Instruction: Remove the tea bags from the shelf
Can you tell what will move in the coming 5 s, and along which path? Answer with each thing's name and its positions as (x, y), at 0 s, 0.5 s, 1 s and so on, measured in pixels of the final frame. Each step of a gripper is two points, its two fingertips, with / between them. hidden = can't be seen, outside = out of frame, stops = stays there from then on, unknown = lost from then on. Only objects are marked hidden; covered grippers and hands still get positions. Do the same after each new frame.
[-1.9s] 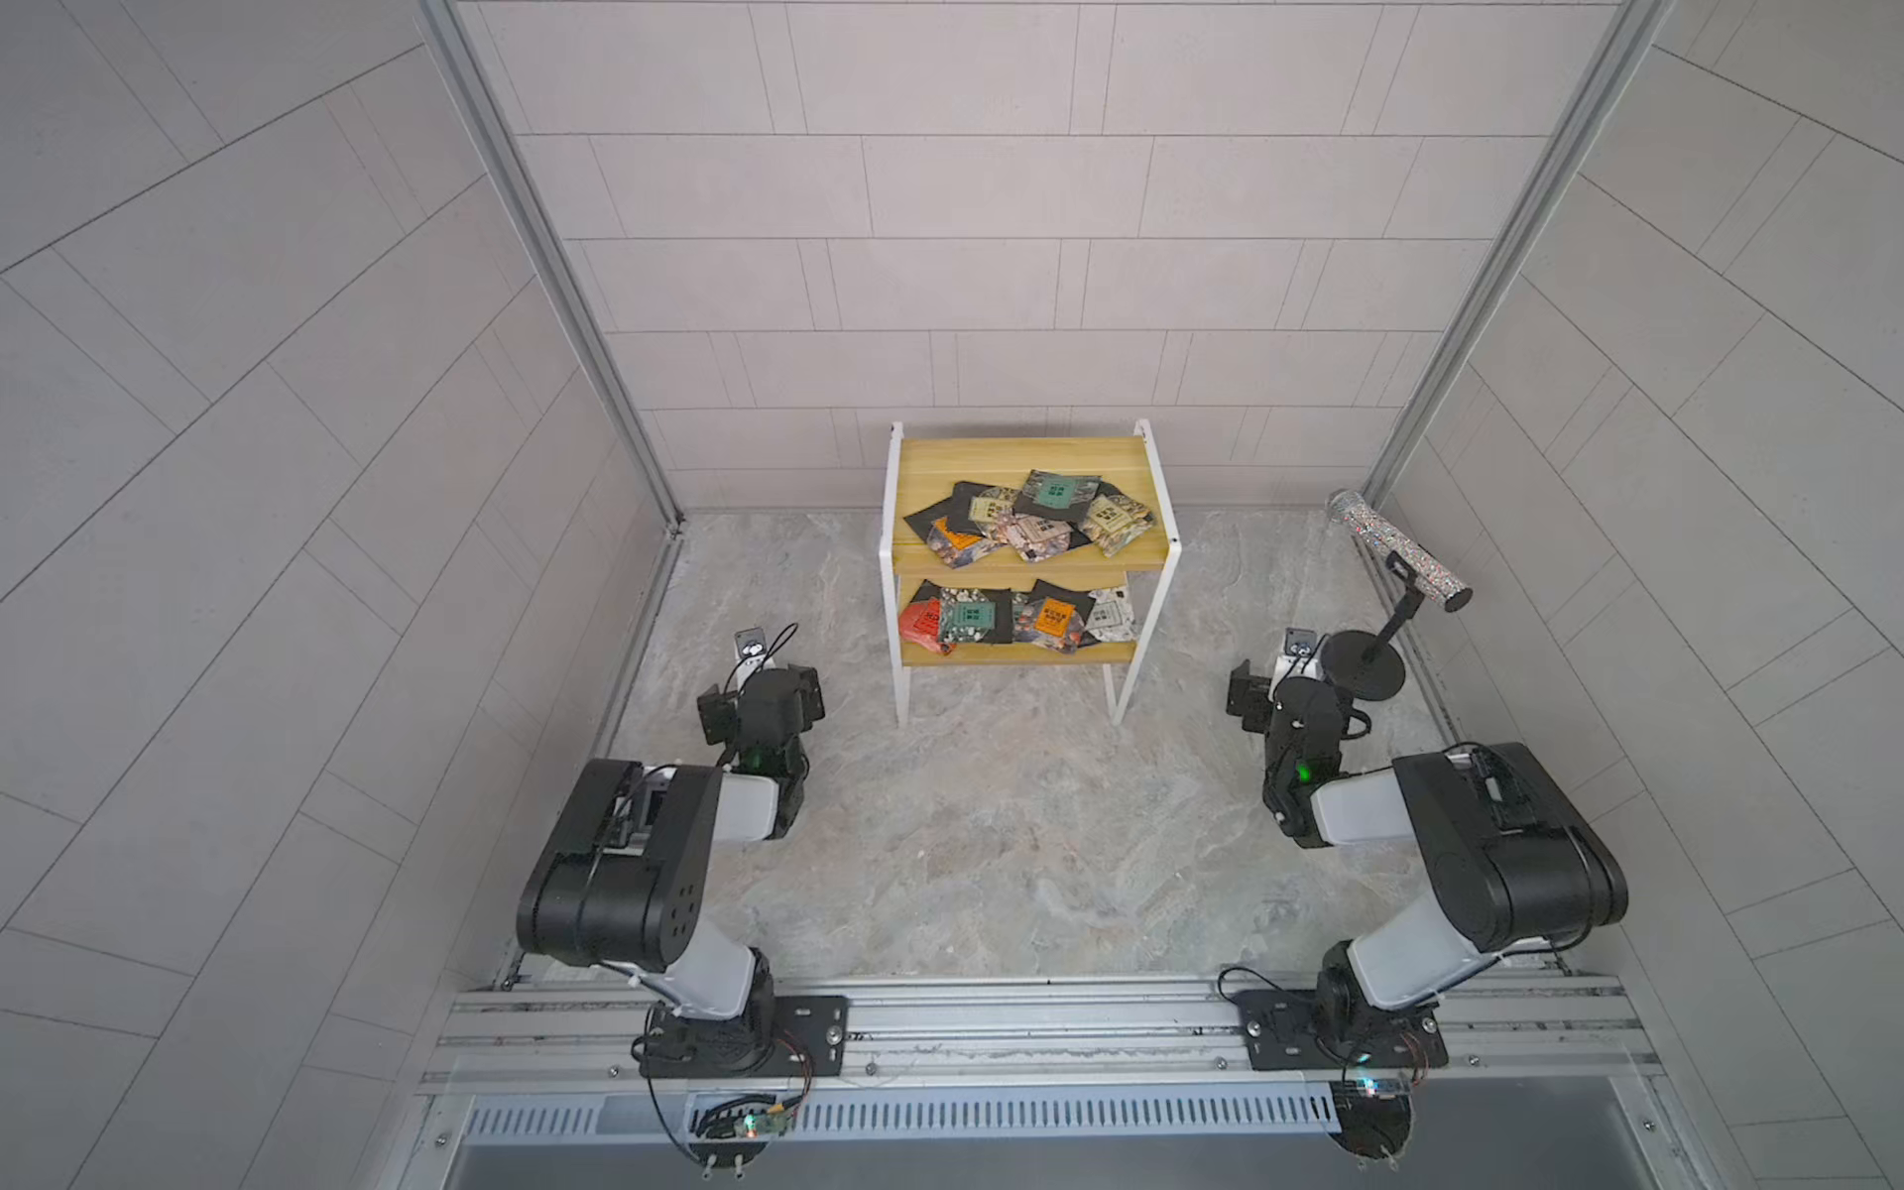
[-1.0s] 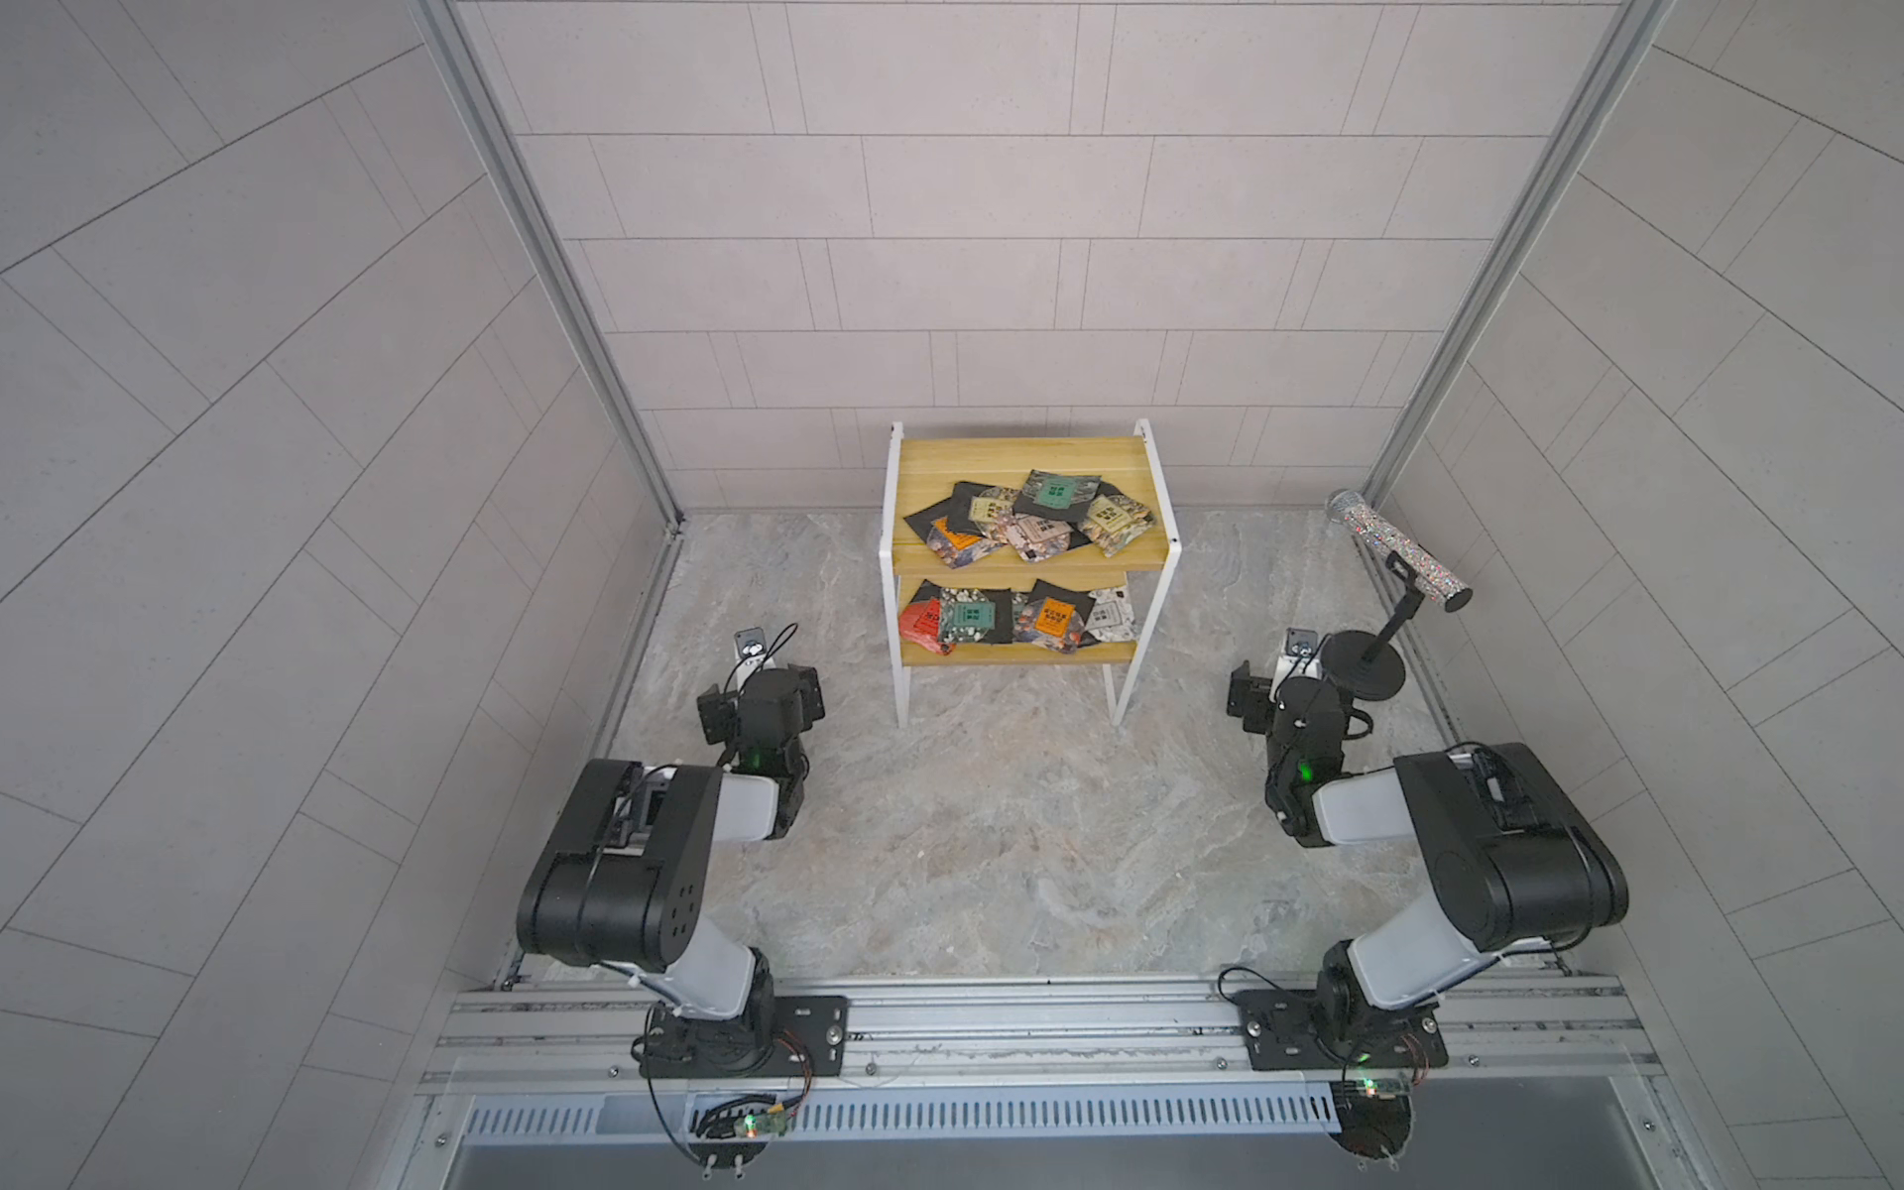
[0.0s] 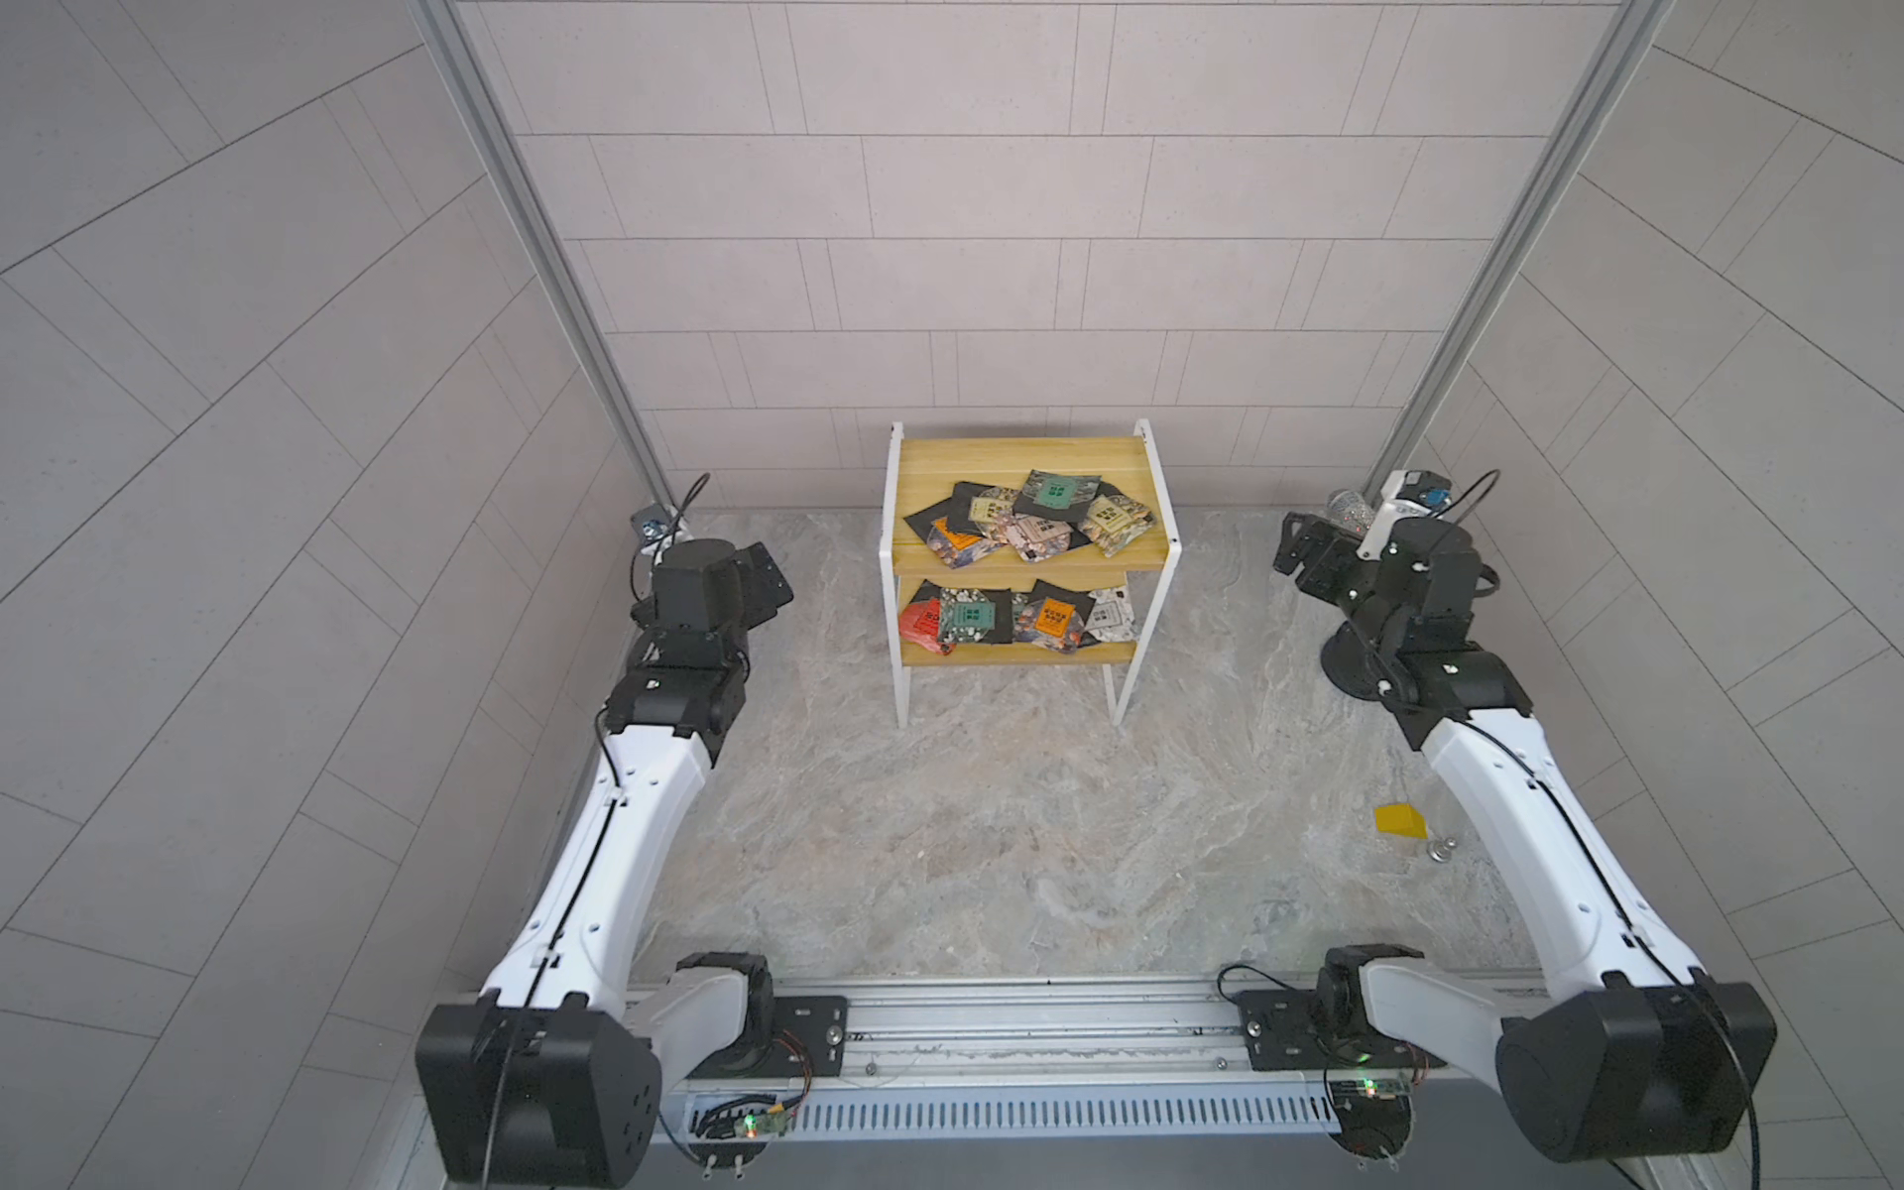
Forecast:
left gripper: (756, 547)/(785, 586) (797, 524)/(809, 556) (842, 517)/(847, 540) (871, 515)/(872, 533) (889, 523)/(886, 539) (895, 530)/(893, 544) stops
right gripper: (1288, 521)/(1309, 565) (1214, 485)/(1235, 518) (1103, 490)/(1122, 520) (1030, 500)/(1057, 521) (1010, 498)/(1033, 527) (1006, 494)/(1029, 538) (1002, 491)/(1029, 541) (1000, 491)/(1029, 541) (1005, 494)/(1029, 541) (1015, 494)/(1034, 534) (1028, 491)/(1038, 516)

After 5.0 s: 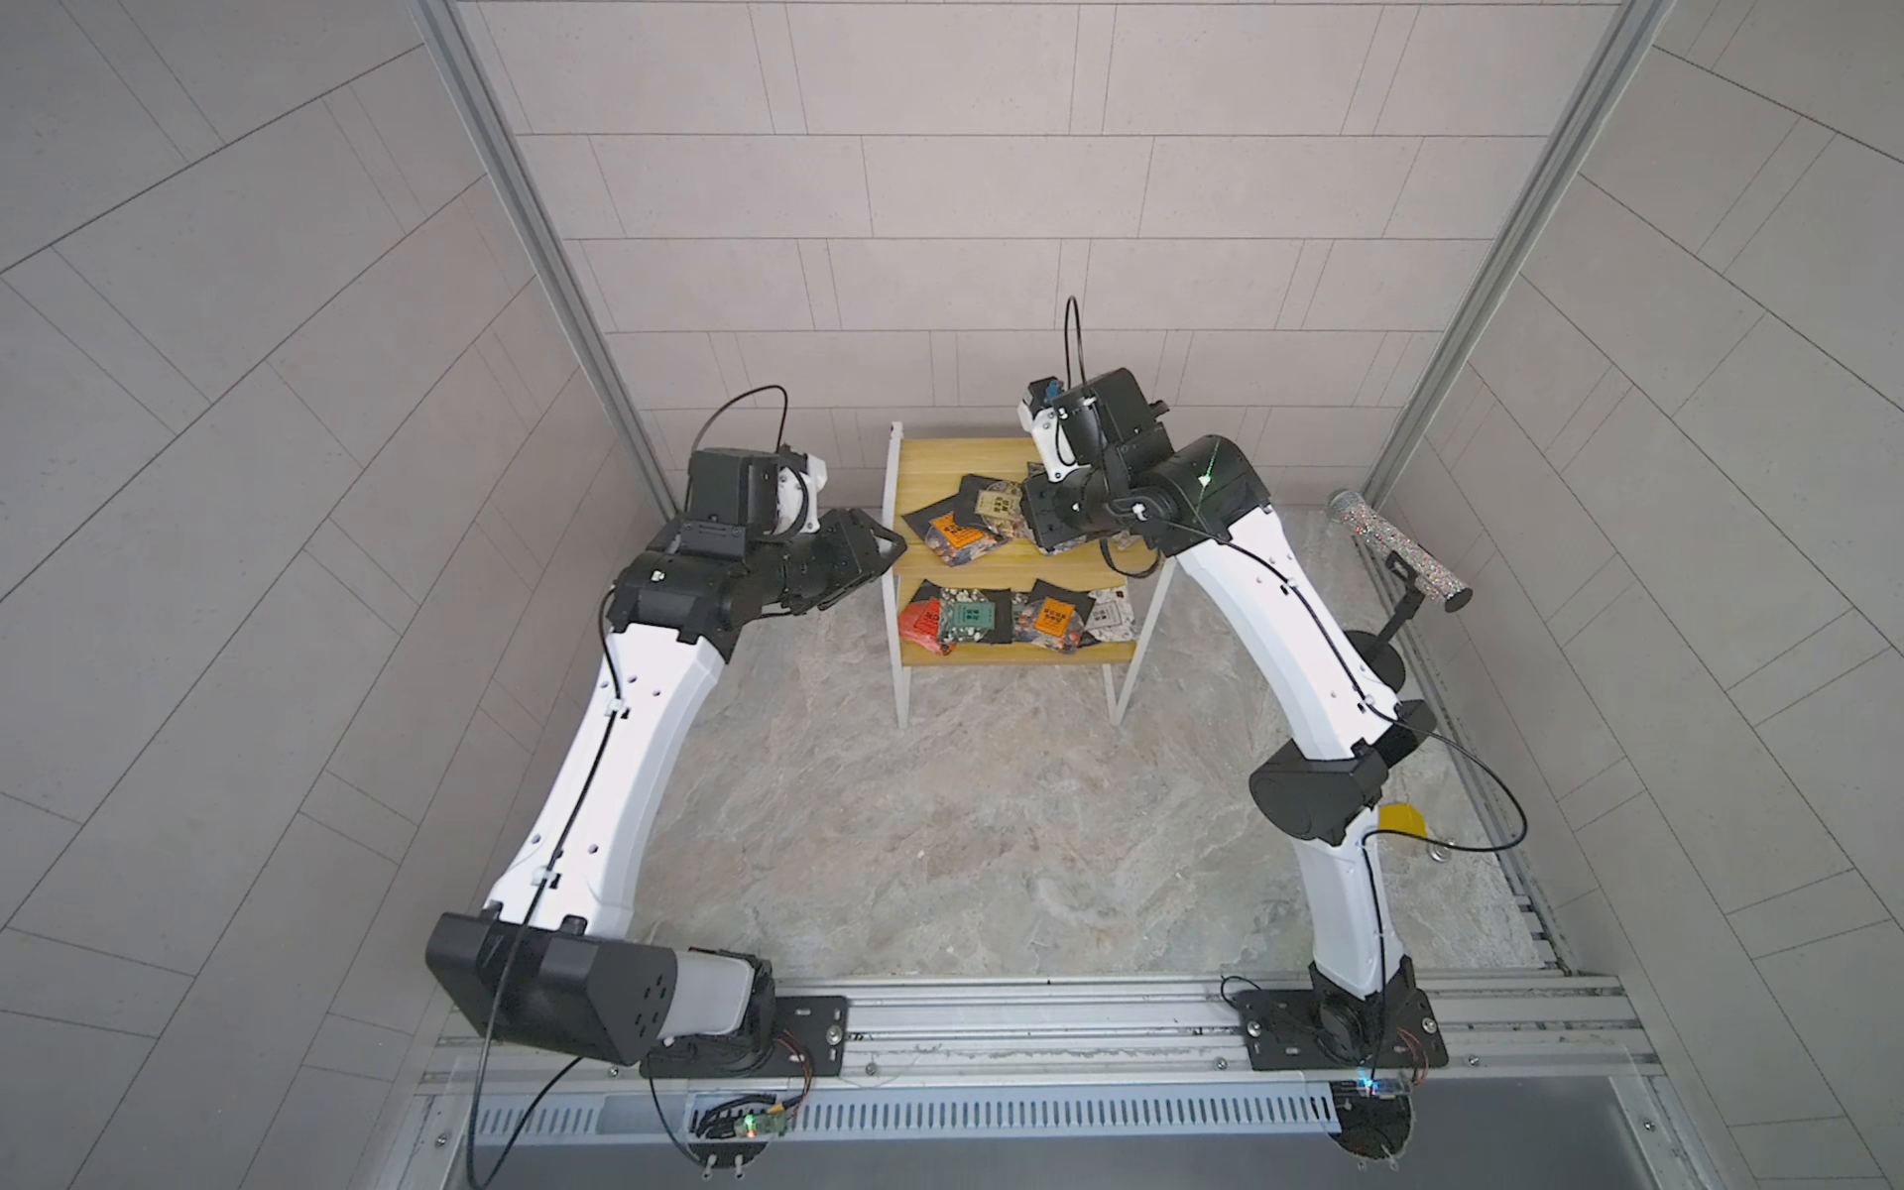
green-label tea bag: hidden hidden hidden (1092, 443) (1210, 447) hidden hidden hidden (1214, 693) stops
left gripper: (904, 538)/(898, 550) (904, 538)/(898, 550) (904, 538)/(898, 550) (899, 538)/(893, 552) (886, 560)/(880, 577) (875, 625)/(869, 643) (875, 673)/(869, 690) (878, 685)/(872, 700) (878, 687)/(872, 702) (880, 687)/(874, 702) (877, 653)/(871, 670)
right gripper: (1029, 491)/(1038, 515) (1034, 484)/(1043, 508) (1047, 472)/(1054, 494) (1087, 447)/(1093, 468) (1207, 458)/(1213, 479) (1271, 545)/(1275, 568) (1254, 617)/(1257, 637) (1207, 640)/(1212, 659) (1178, 645)/(1189, 671) (1175, 630)/(1185, 667) (1199, 604)/(1210, 639)

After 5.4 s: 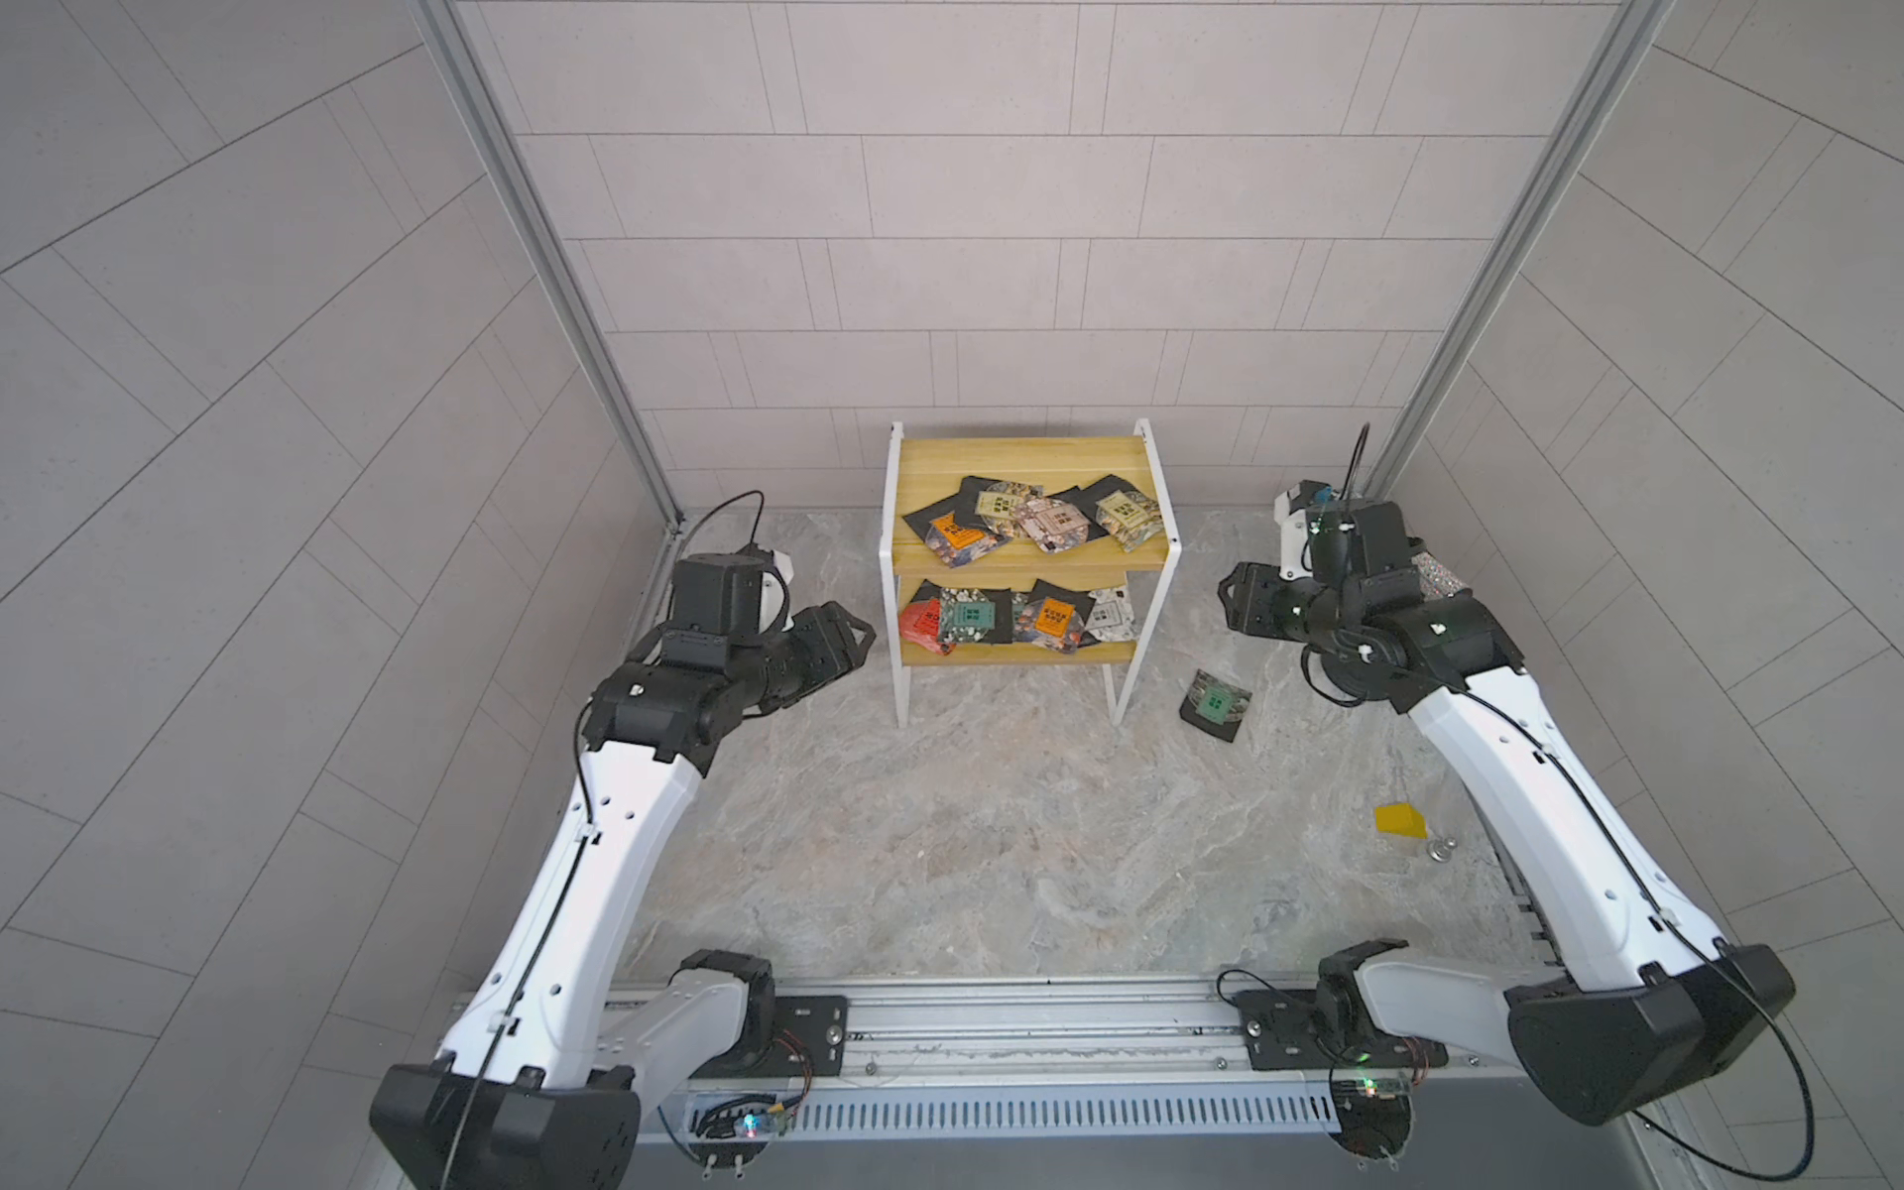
left gripper: (875, 625)/(869, 643) (878, 562)/(872, 580) (890, 535)/(884, 550) stops
right gripper: (1220, 583)/(1232, 616) (1175, 530)/(1196, 565) (1074, 497)/(1101, 530) (1059, 497)/(1083, 530) stops

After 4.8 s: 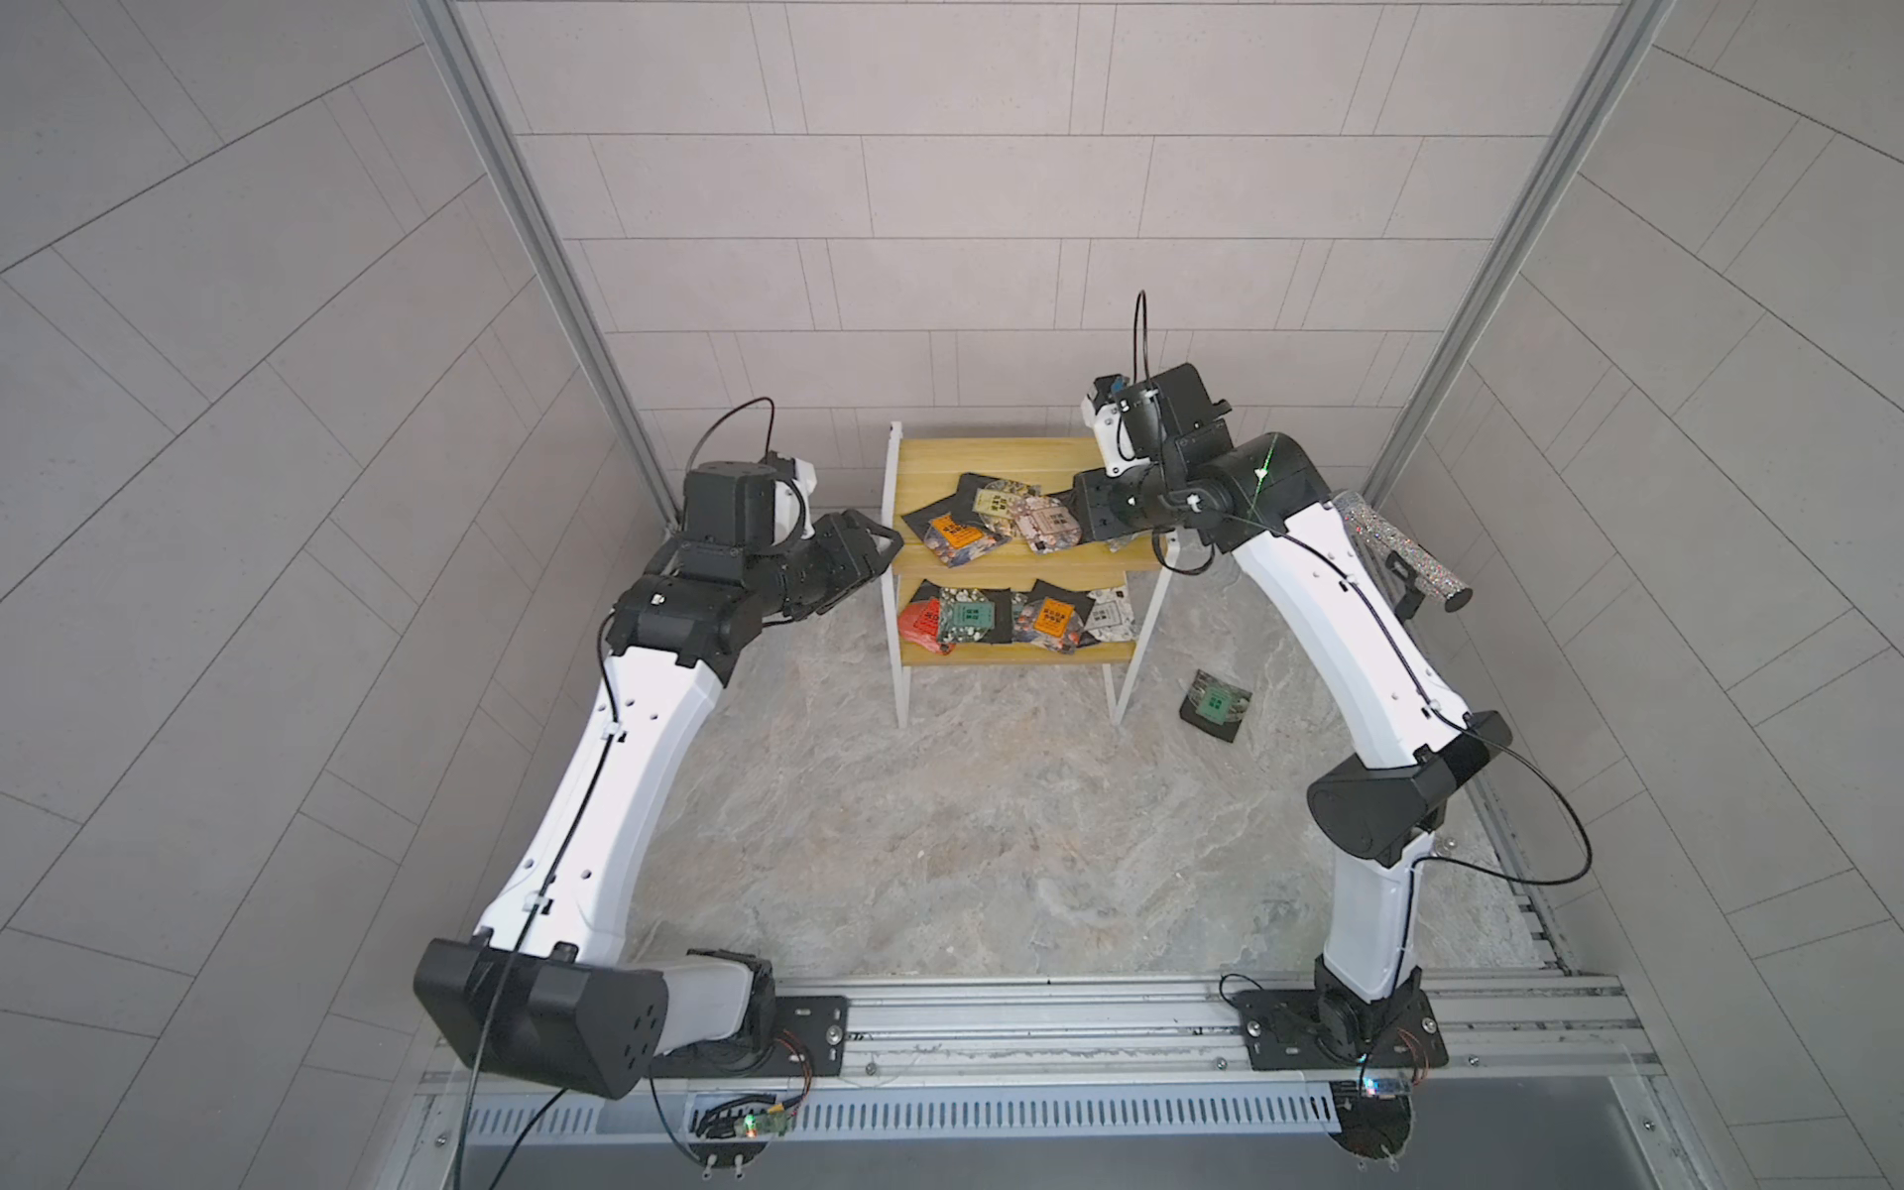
right gripper: (1068, 500)/(1086, 533) (1065, 500)/(1084, 533) (1062, 499)/(1084, 533) (1064, 498)/(1087, 535) (1063, 498)/(1086, 535) (1058, 500)/(1079, 535) (1058, 502)/(1081, 536) (1081, 526)/(1110, 555) (1083, 580)/(1114, 566) (1082, 563)/(1118, 545) (1080, 553)/(1116, 533)

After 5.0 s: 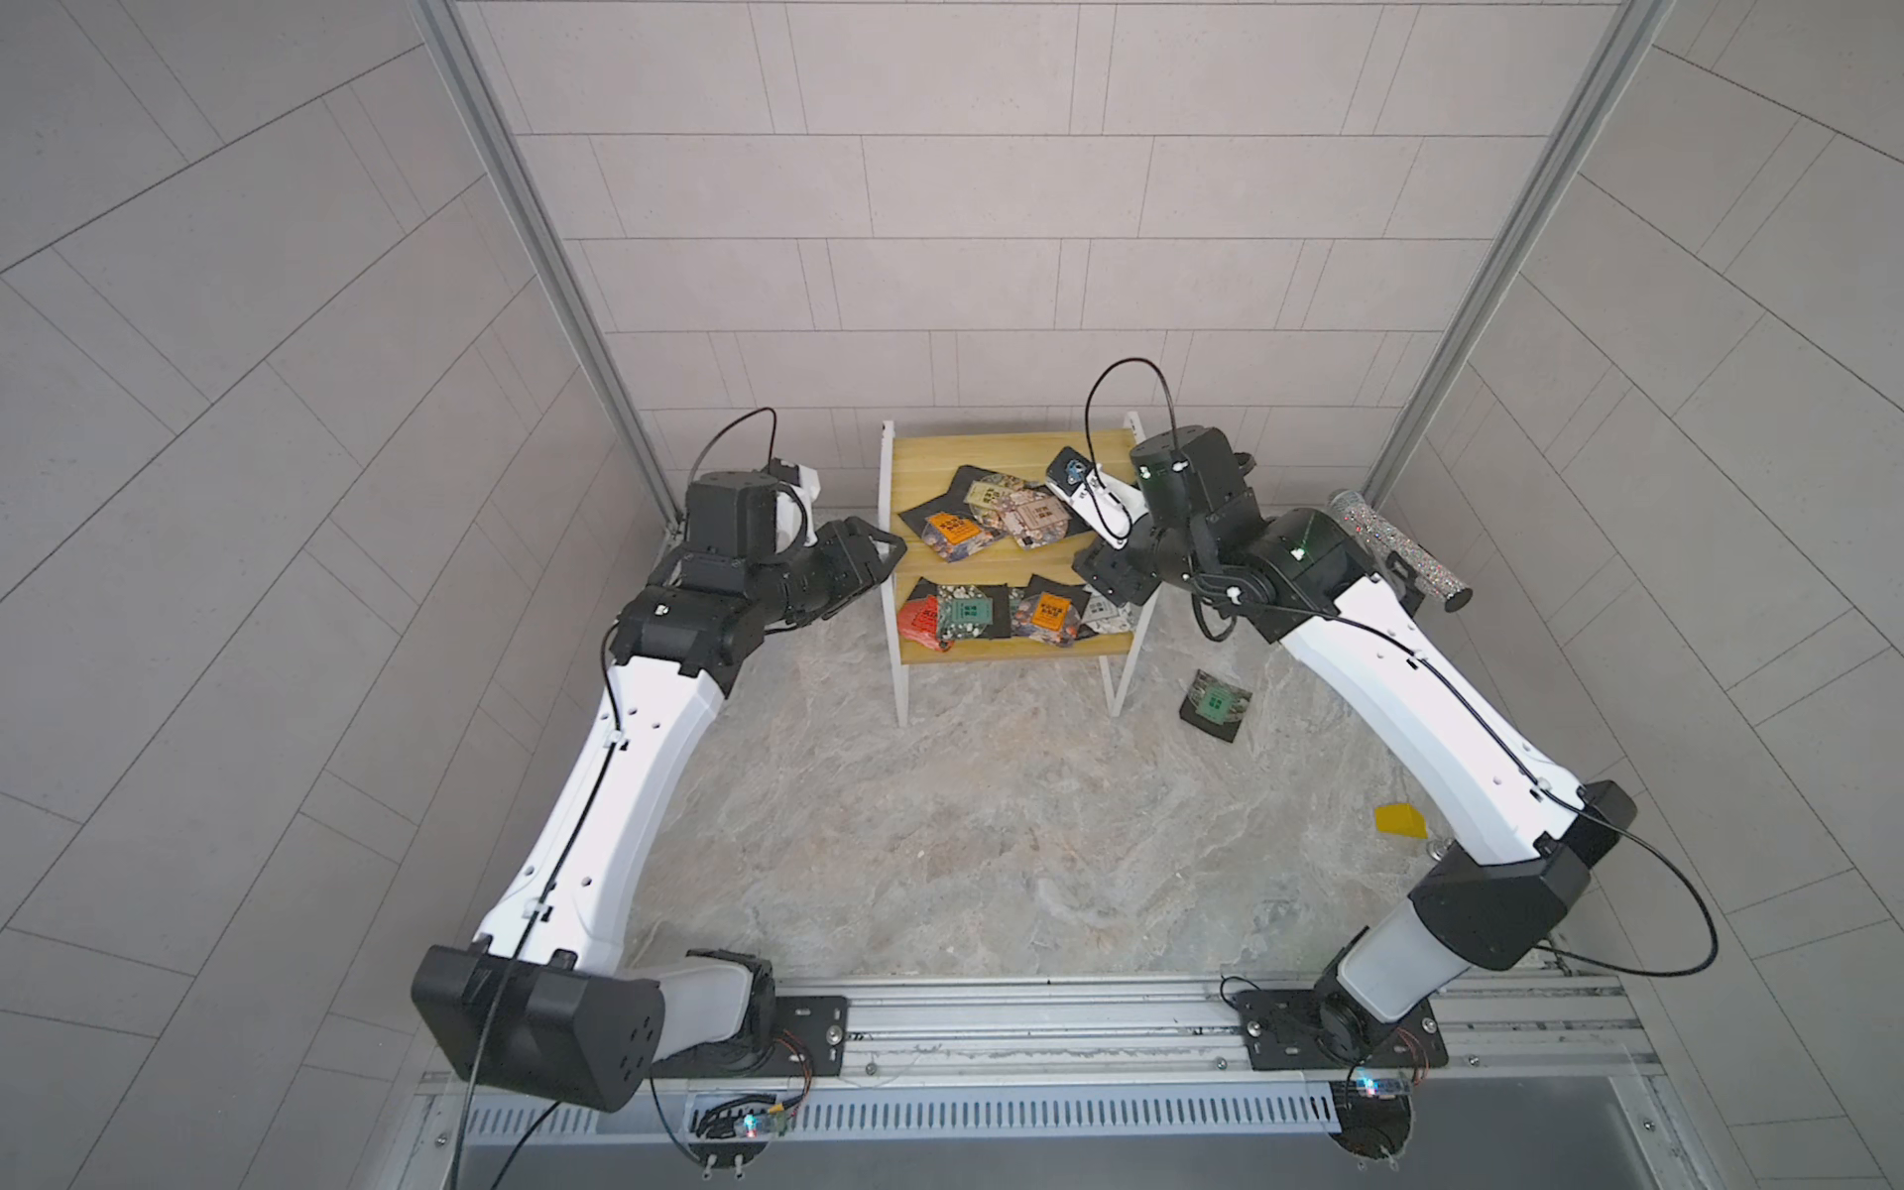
yellow-label tea bag: hidden hidden (1095, 503) (1095, 505) hidden hidden hidden (1118, 497) (1190, 528) (1258, 649) hidden
left gripper: (904, 541)/(898, 556) (904, 541)/(898, 556) (904, 541)/(898, 556) (904, 543)/(898, 556) (904, 544)/(898, 558) (904, 544)/(898, 559) (904, 544)/(898, 559) (904, 544)/(898, 559) (899, 544)/(893, 559) (886, 601)/(880, 619) (878, 669)/(872, 687)
right gripper: (1080, 553)/(1116, 533) (1082, 558)/(1116, 535) (1092, 553)/(1116, 535) (1094, 545)/(1108, 535) (1100, 541)/(1112, 532) (1107, 535)/(1119, 527) (1115, 527)/(1127, 518) (1135, 528)/(1147, 519) (1202, 564)/(1214, 555) (1255, 684)/(1267, 676) (1236, 772)/(1247, 765)

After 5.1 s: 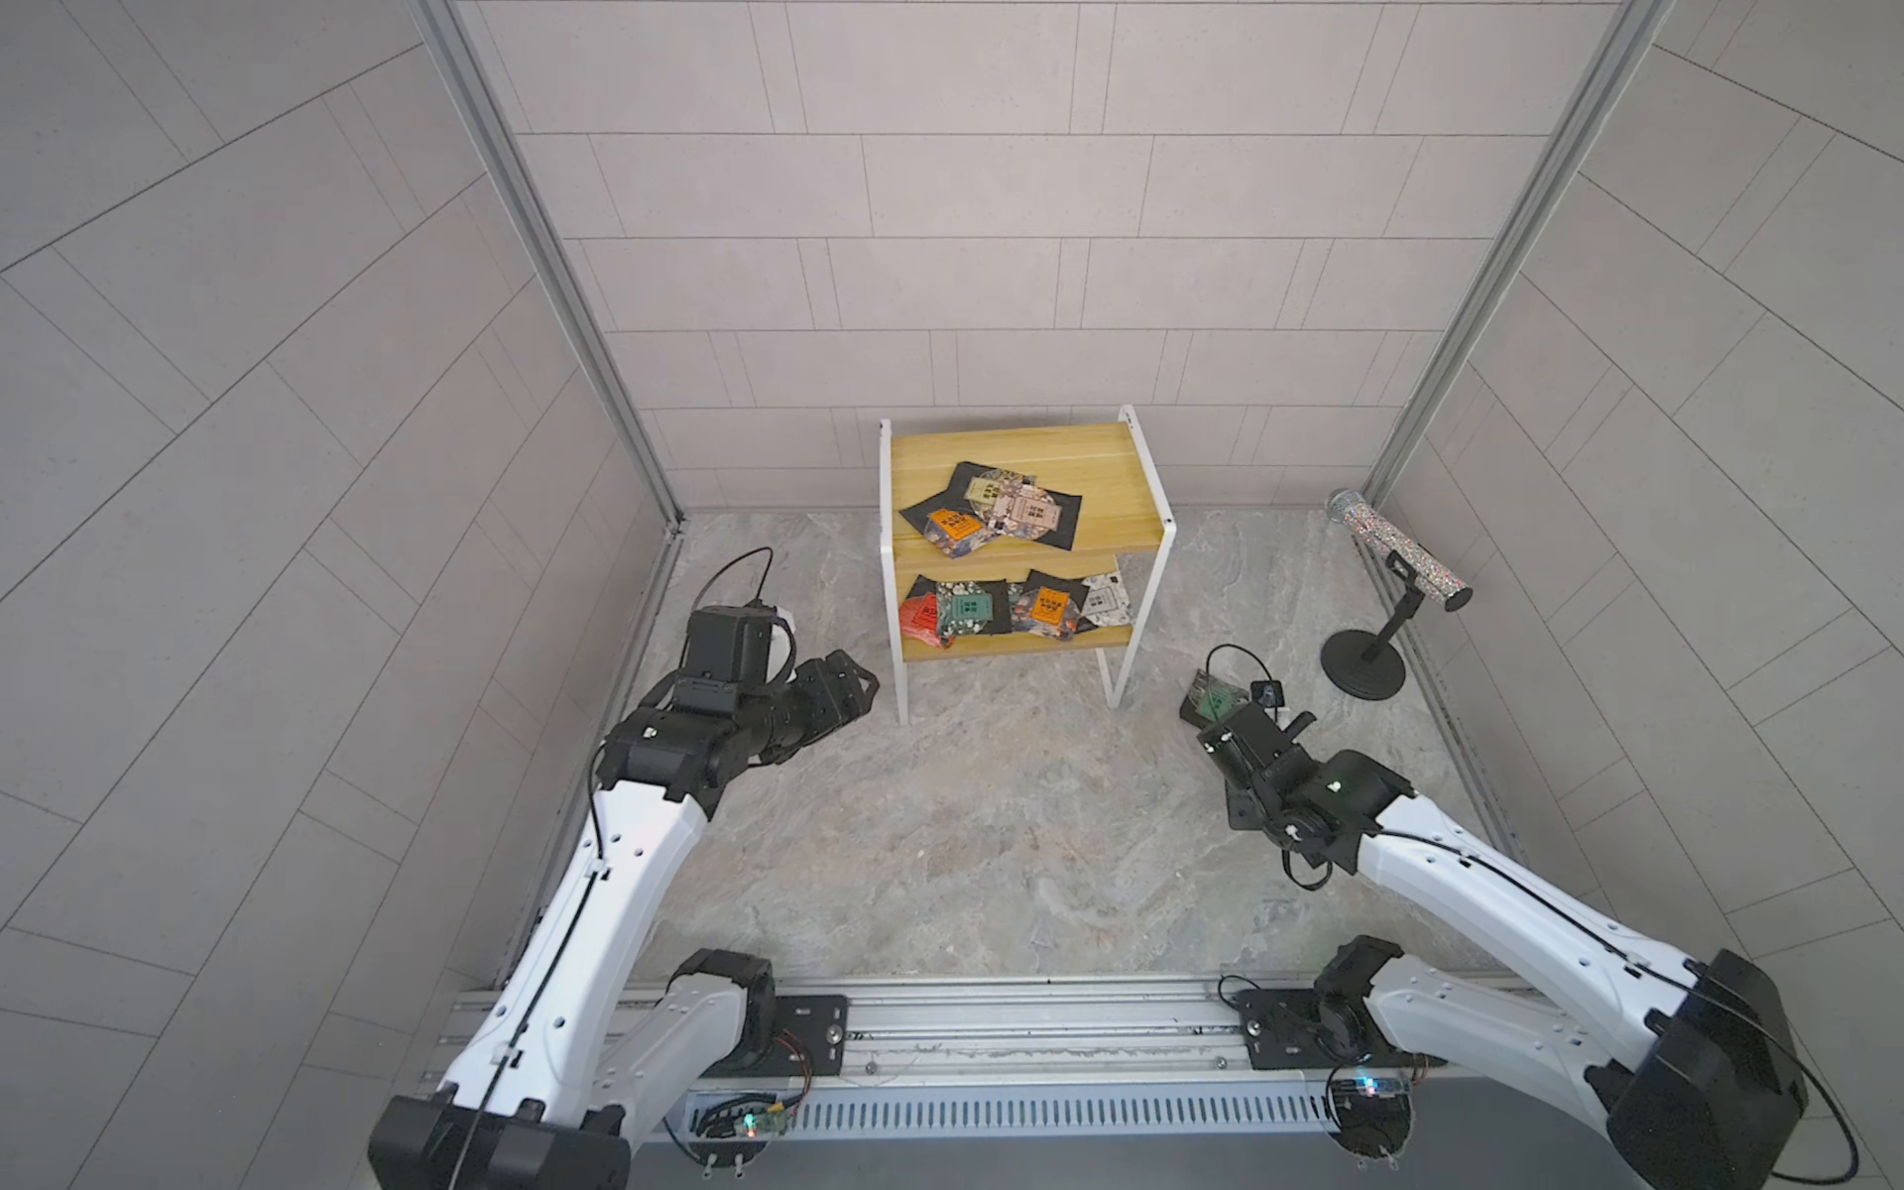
left gripper: (878, 678)/(872, 696) (880, 689)/(875, 705) (881, 687)/(875, 702) (884, 673)/(878, 689) (884, 632)/(878, 650) (886, 581)/(880, 598) (892, 547)/(886, 562) (897, 541)/(891, 556) stops
right gripper: (1232, 782)/(1244, 776) (1207, 796)/(1221, 793) (1197, 783)/(1223, 775) (1196, 761)/(1225, 749) (1173, 702)/(1209, 694) (1111, 647)/(1168, 636) (1060, 607)/(1127, 561) (1033, 583)/(1095, 511) (1028, 572)/(1078, 500) stops

